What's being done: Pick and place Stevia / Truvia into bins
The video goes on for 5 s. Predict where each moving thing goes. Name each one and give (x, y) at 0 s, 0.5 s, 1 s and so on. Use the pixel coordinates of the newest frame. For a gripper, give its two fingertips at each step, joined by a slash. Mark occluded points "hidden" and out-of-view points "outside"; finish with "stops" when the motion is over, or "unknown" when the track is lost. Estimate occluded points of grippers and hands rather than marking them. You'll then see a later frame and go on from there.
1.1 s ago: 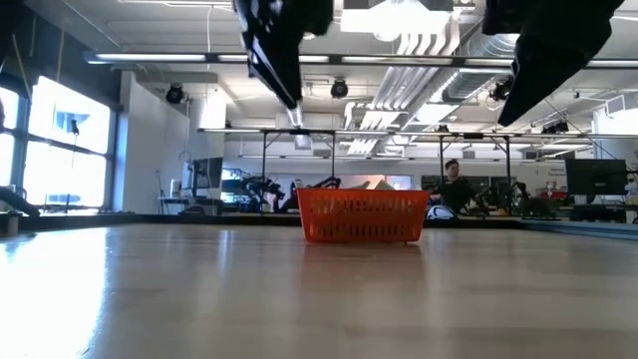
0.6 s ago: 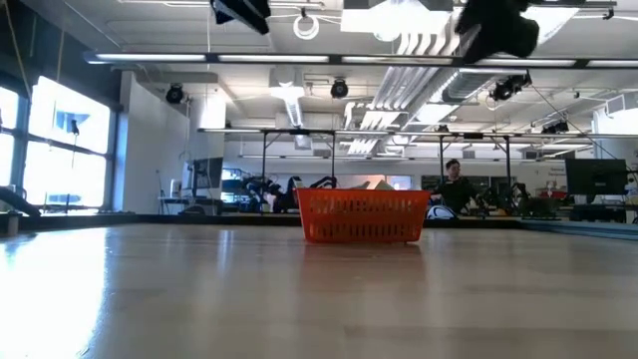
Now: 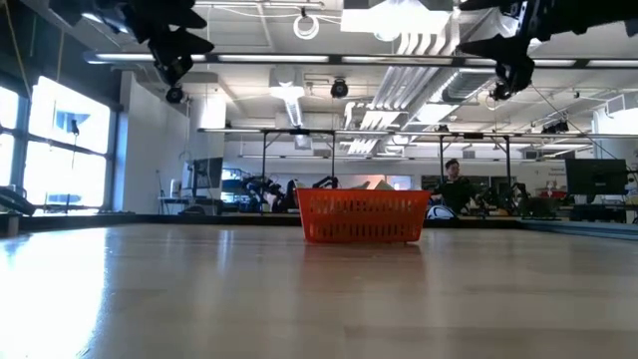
robot's left gripper: (215, 47)/(208, 23) (205, 72)/(205, 53) (218, 41)/(211, 21) (219, 60)/(214, 40) (210, 60)/(201, 40) (202, 64)/(192, 44) (202, 92)/(194, 74) (191, 140)/(184, 123) (181, 161)/(176, 145) stops
robot's right gripper: (457, 11)/(454, 48) (478, 48)/(477, 78) (485, 60)/(482, 88) (485, 47)/(479, 77) (502, 39)/(492, 71) (520, 38)/(507, 69) (511, 68)/(506, 95) stops

